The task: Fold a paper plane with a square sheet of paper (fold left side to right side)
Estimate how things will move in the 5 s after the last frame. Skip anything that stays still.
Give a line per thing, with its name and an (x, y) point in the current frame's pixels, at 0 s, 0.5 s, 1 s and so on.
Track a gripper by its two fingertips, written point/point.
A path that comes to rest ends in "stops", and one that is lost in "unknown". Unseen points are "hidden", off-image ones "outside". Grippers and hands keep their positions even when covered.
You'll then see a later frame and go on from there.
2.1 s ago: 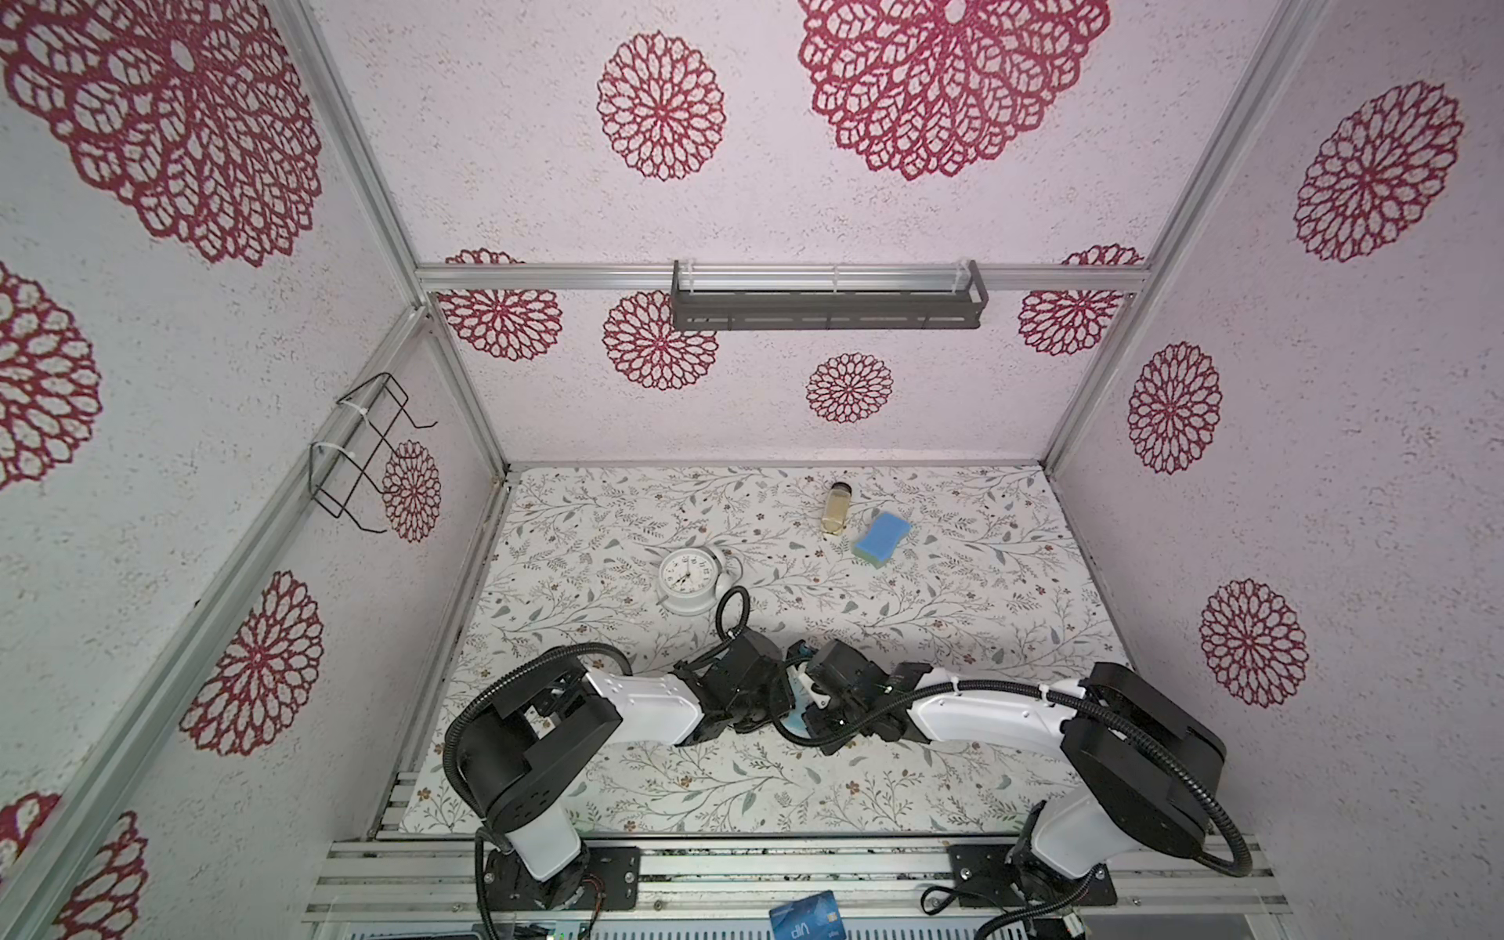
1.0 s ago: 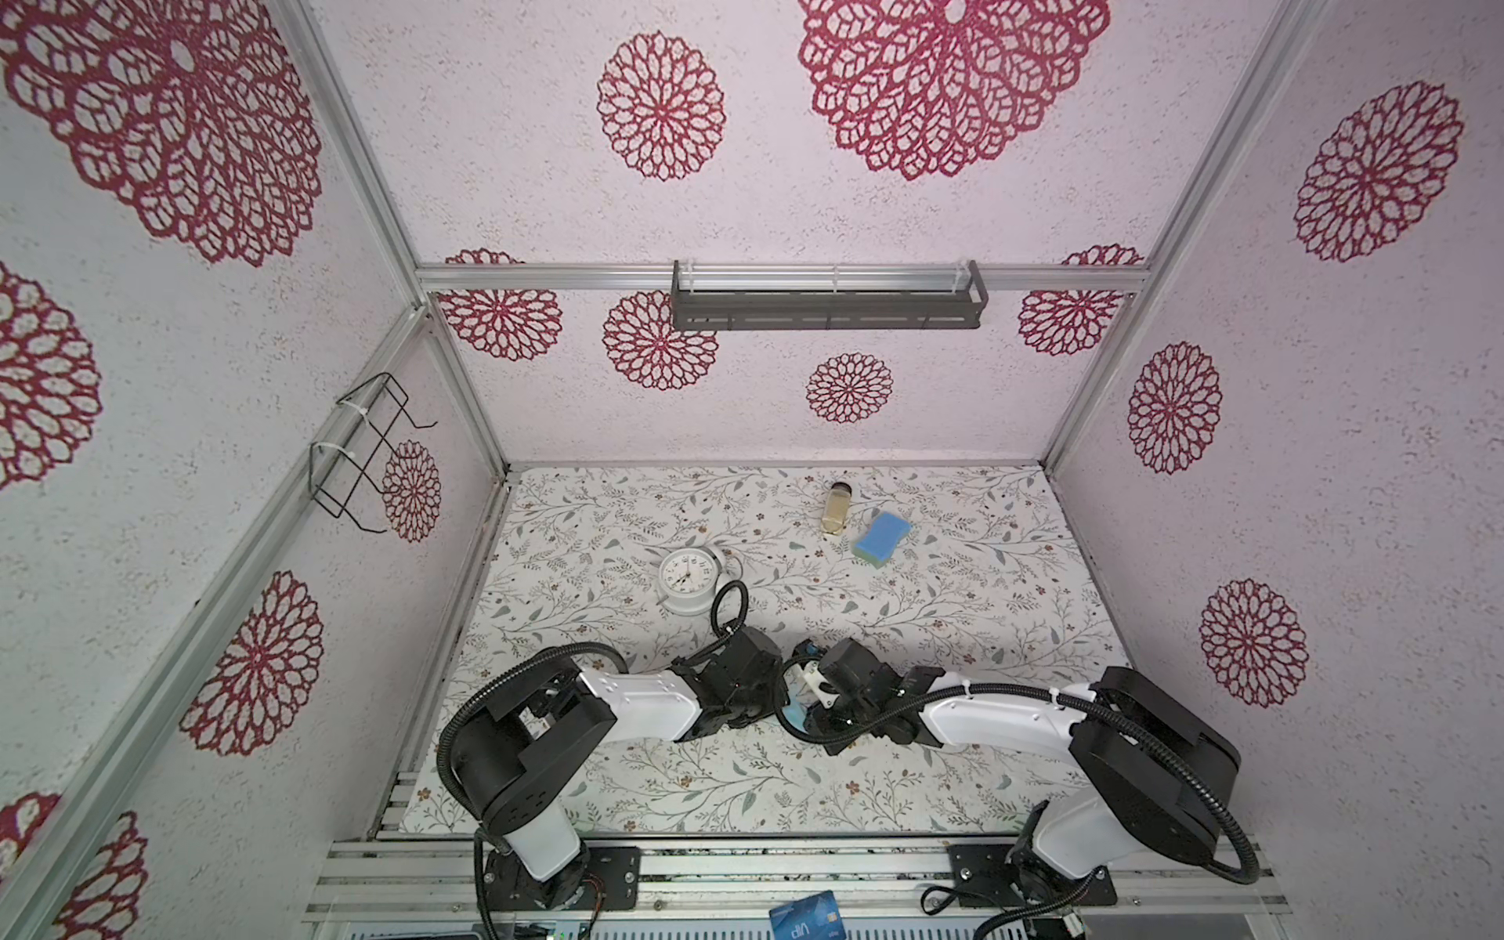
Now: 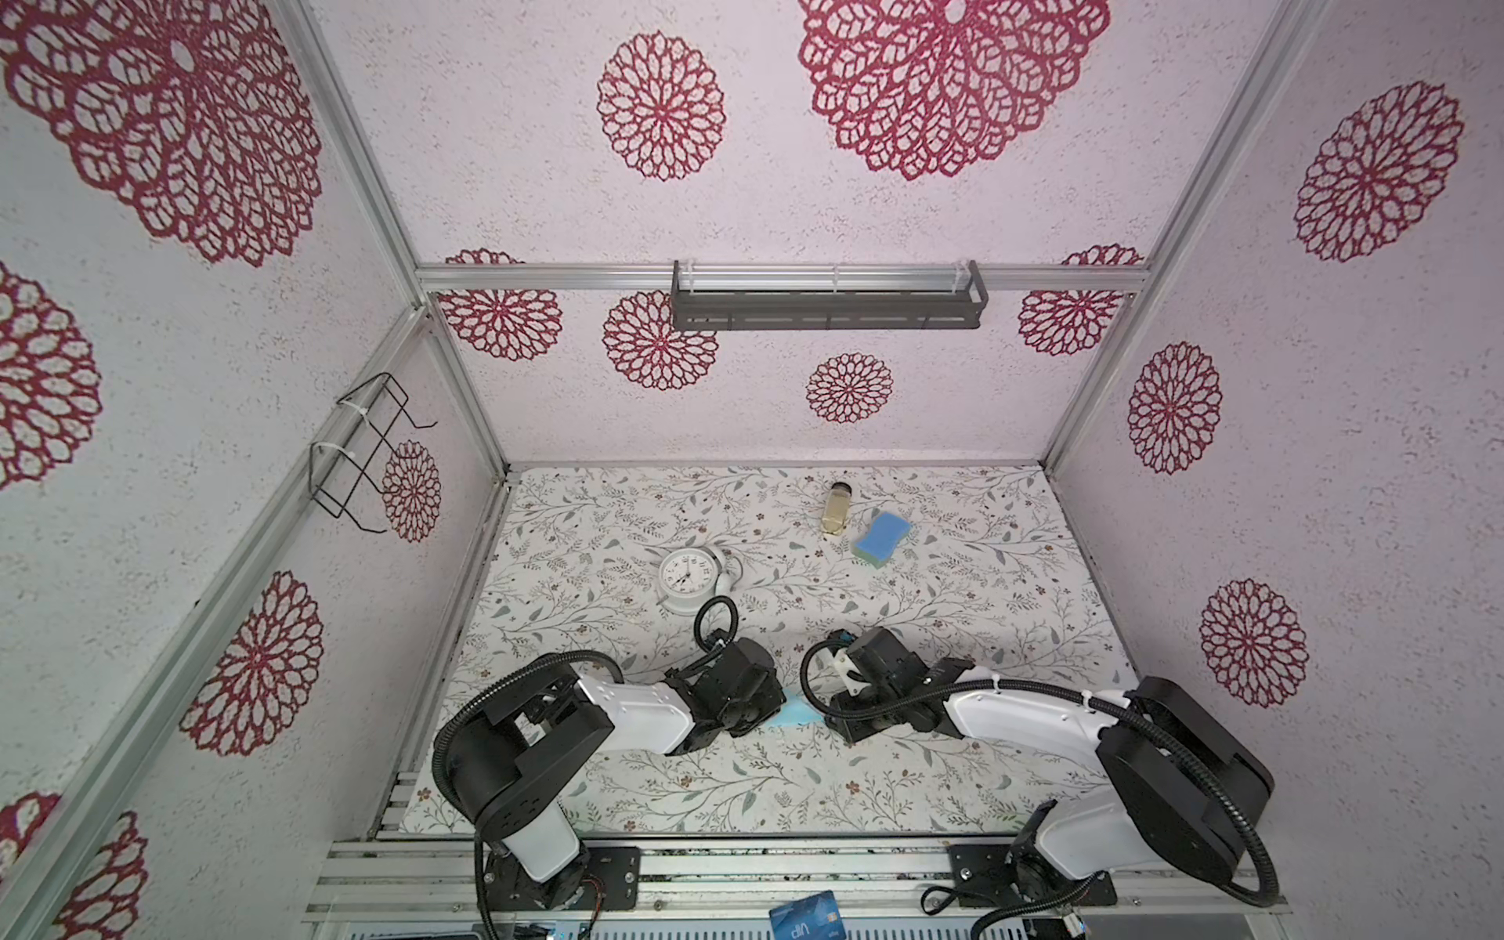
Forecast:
robot's right gripper: (827, 722)/(839, 717) (824, 715)/(825, 714) (810, 708)/(811, 708) (807, 708)/(808, 707) (806, 707)/(807, 707) (805, 707)/(807, 706) (805, 706)/(806, 706) (804, 707)/(805, 706) (795, 702)/(797, 702) (802, 711)/(803, 711) (816, 709)/(817, 709)

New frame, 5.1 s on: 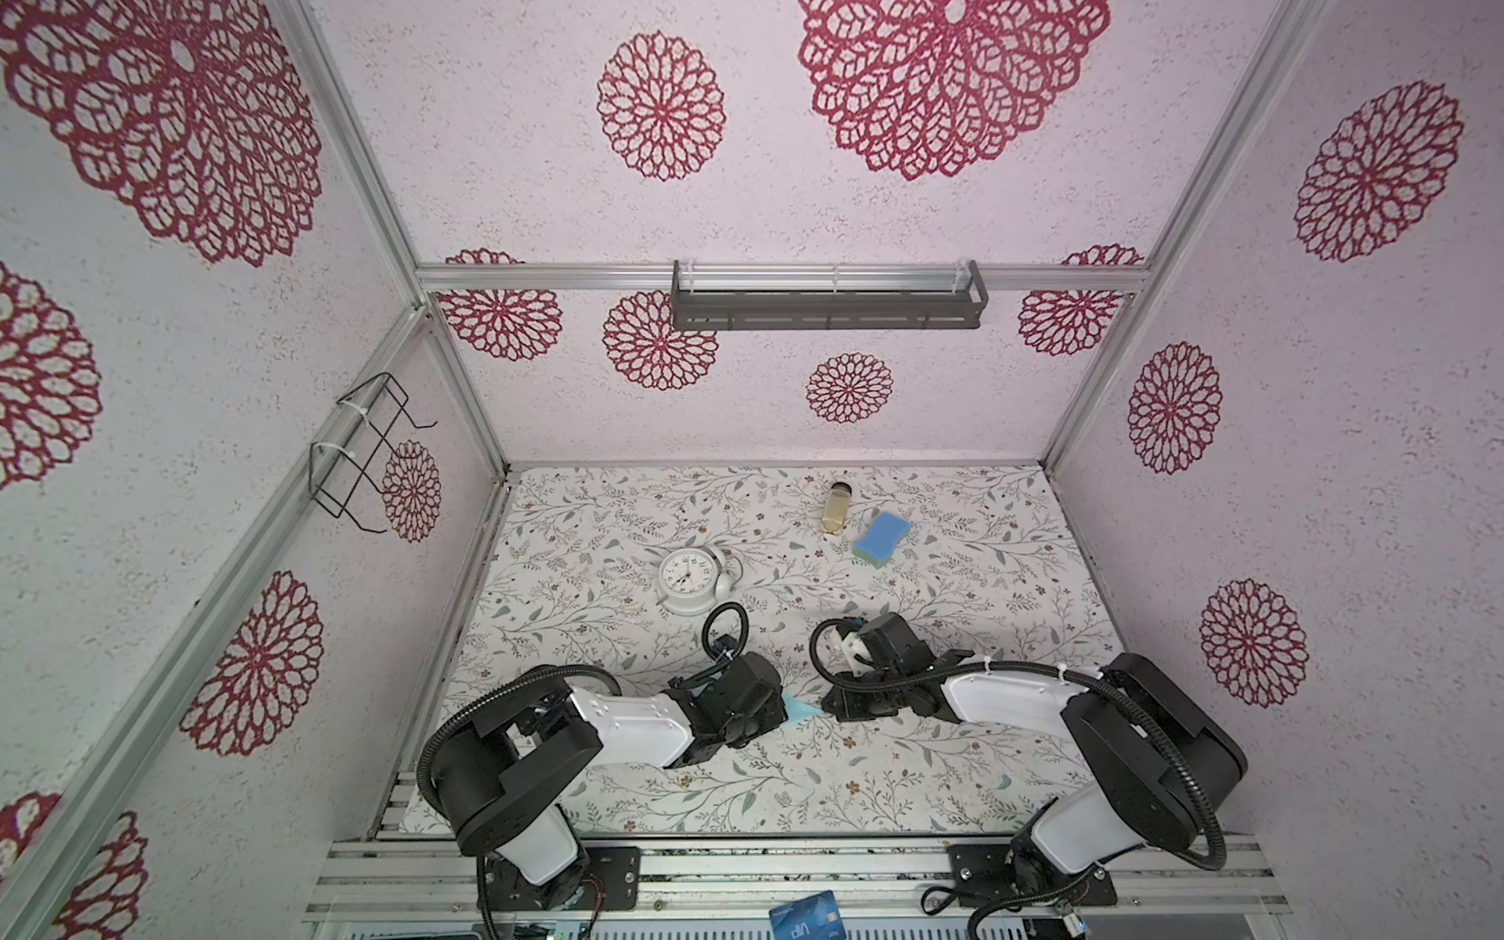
robot's left gripper: (778, 707)/(778, 706) (791, 707)/(792, 706) (801, 709)/(802, 708) (793, 710)/(794, 710) (766, 721)/(767, 720) (726, 724)/(727, 723) (747, 698)/(748, 697) (799, 696)/(800, 696) (777, 711)/(778, 711) (737, 723)/(738, 722) (710, 735)/(711, 735)

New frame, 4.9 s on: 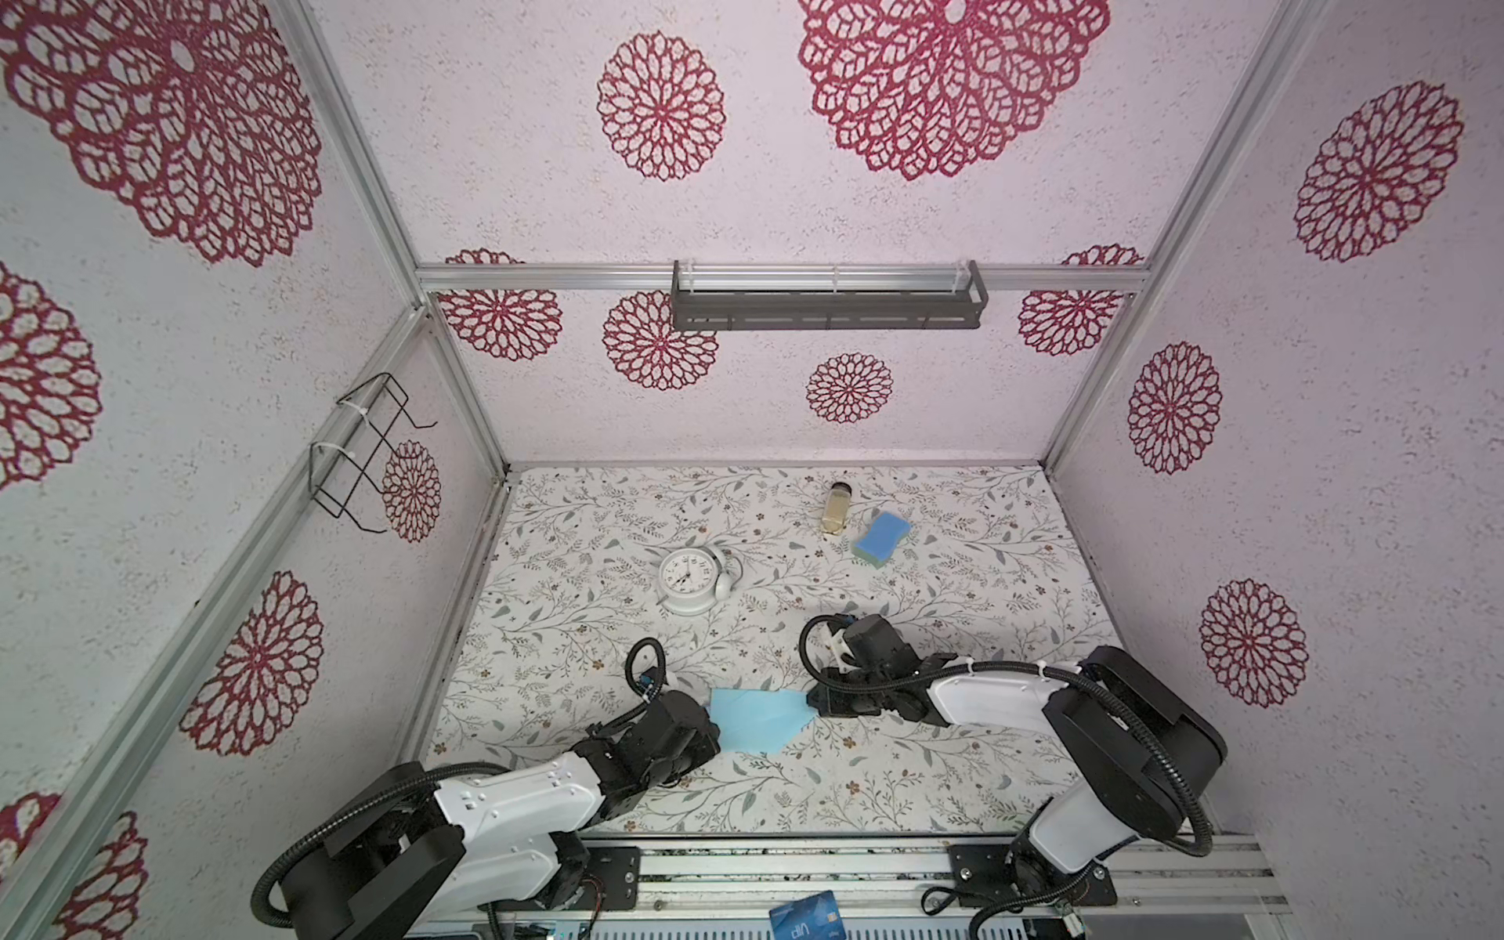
light blue paper sheet: (759, 717) (759, 717) (765, 713) (770, 710) (773, 707) (773, 707) (775, 707) (778, 707) (782, 707) (791, 705) (802, 702)
robot's left gripper: (714, 733)/(715, 732) (696, 740)/(697, 739) (723, 709)/(725, 708) (793, 690)/(794, 690) (778, 708)/(779, 708) (716, 718)/(717, 718) (741, 688)/(742, 687) (787, 694)/(788, 694) (786, 695)/(787, 695) (786, 695)/(787, 695) (806, 686)/(808, 686)
robot's right gripper: (809, 701)/(810, 701) (809, 701)/(811, 701) (816, 702)/(817, 702) (826, 700)/(827, 700) (828, 699)/(829, 699) (828, 698)/(829, 699) (828, 698)/(829, 699) (827, 699)/(829, 700) (831, 701)/(832, 702) (872, 700)/(873, 701) (874, 688)/(875, 689)

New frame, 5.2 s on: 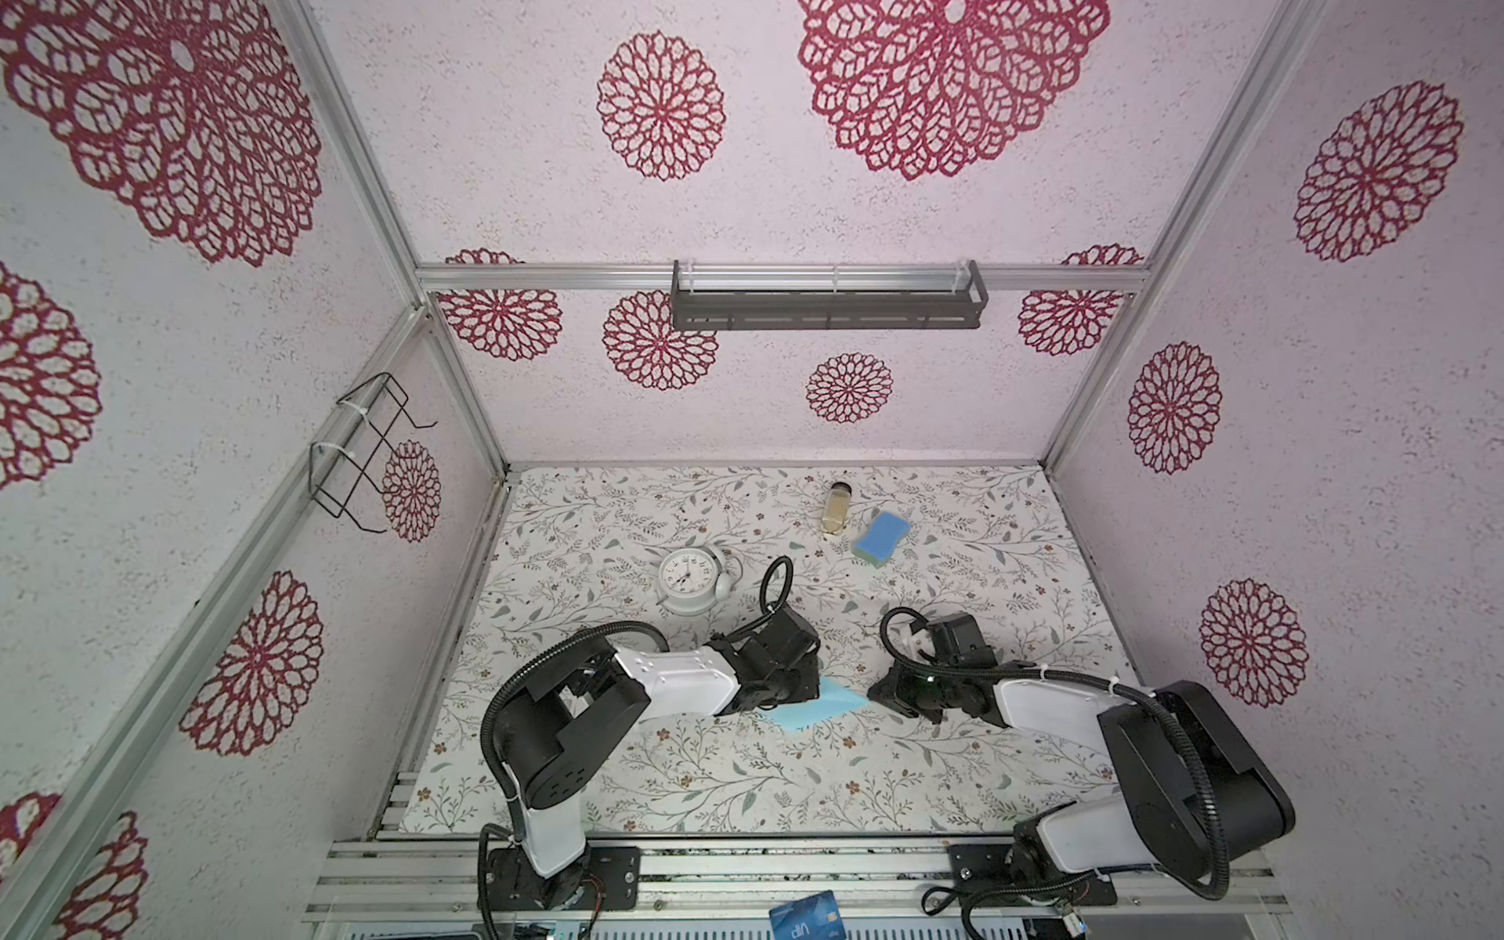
light blue paper sheet: (806, 700) (794, 691) (794, 689) (794, 689) (793, 685) (803, 669) (867, 636) (899, 672) (884, 682) (877, 682) (870, 684)
robot's left gripper: (809, 682)/(810, 682) (779, 640)/(810, 632) (725, 659)/(770, 639) (696, 670)/(750, 647) (686, 671)/(741, 651) (681, 675)/(736, 652) (659, 677)/(713, 646) (662, 680)/(715, 649) (676, 680)/(730, 652) (694, 676)/(748, 652) (722, 672)/(775, 655)
robot's right gripper: (870, 694)/(871, 695) (856, 725)/(858, 725) (843, 708)/(853, 711) (819, 686)/(835, 692) (809, 682)/(818, 686) (814, 666)/(815, 667) (883, 629)/(884, 629) (866, 684)/(878, 676) (847, 668)/(864, 662) (911, 683)/(913, 683) (881, 684)/(883, 684)

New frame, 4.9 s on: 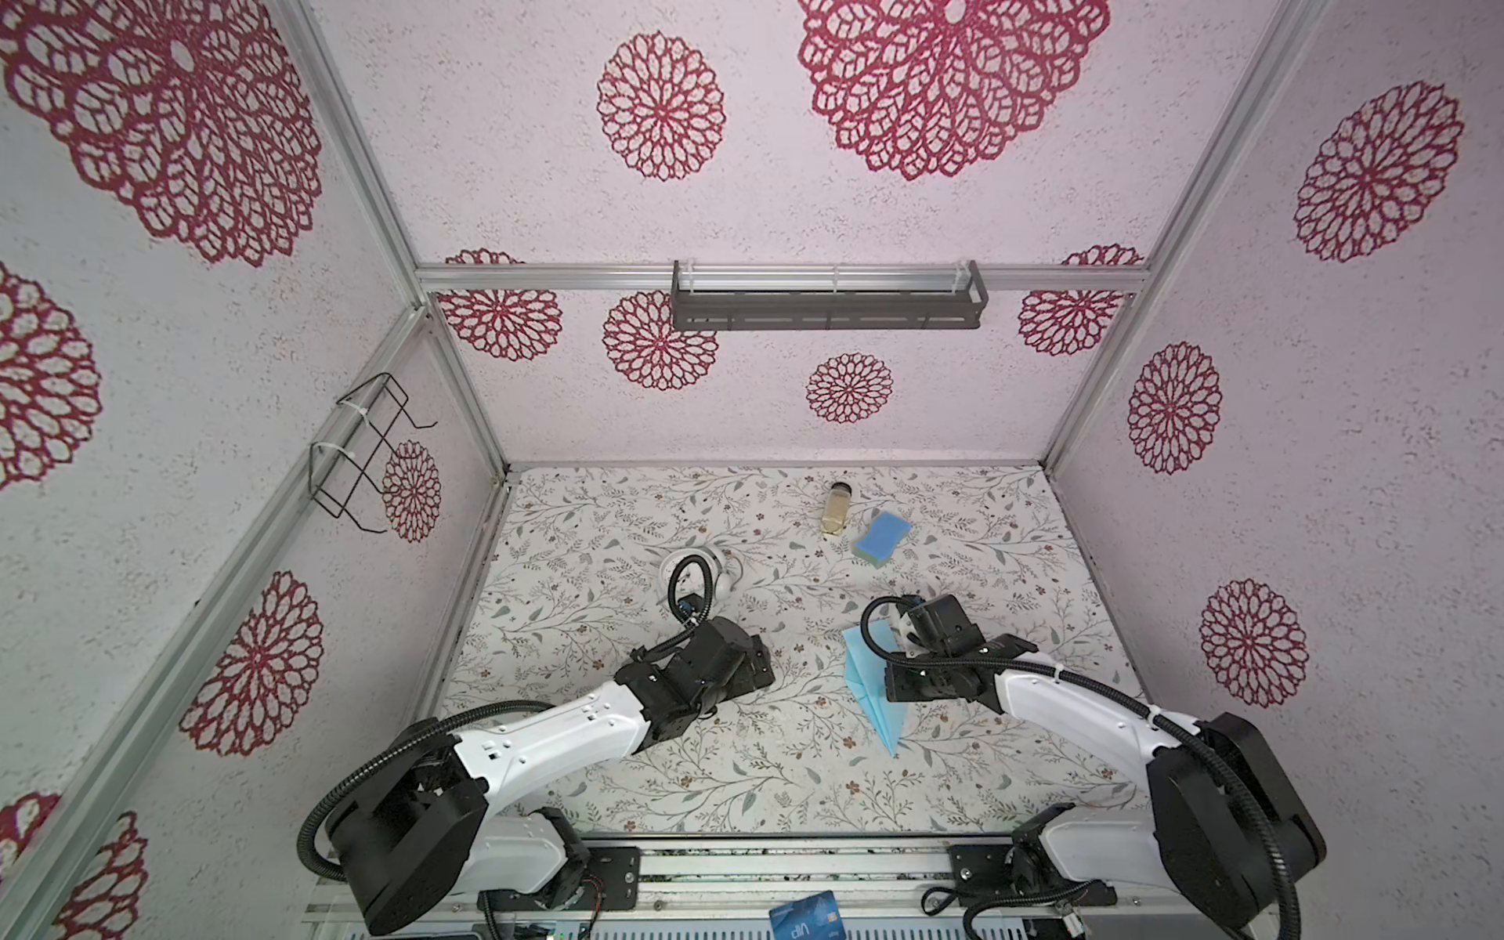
light blue paper sheet: (874, 681) (855, 693) (839, 693) (844, 696) (844, 696) (846, 696) (840, 695) stops
robot's left gripper: (713, 673)/(767, 653) (745, 665)/(781, 654) (778, 671)/(788, 668) (821, 708)/(822, 708) (850, 723)/(851, 723) (846, 735)/(847, 735) (834, 723)/(835, 723) (825, 729)/(825, 729) (816, 725)/(817, 725) (825, 706)/(826, 706) (826, 714)/(827, 714)
robot's right gripper: (887, 681)/(889, 681) (859, 694)/(860, 694) (838, 698)/(840, 698) (848, 701)/(850, 701) (849, 698)/(850, 699) (849, 693)/(850, 694) (844, 681)/(846, 682) (833, 693)/(834, 693) stops

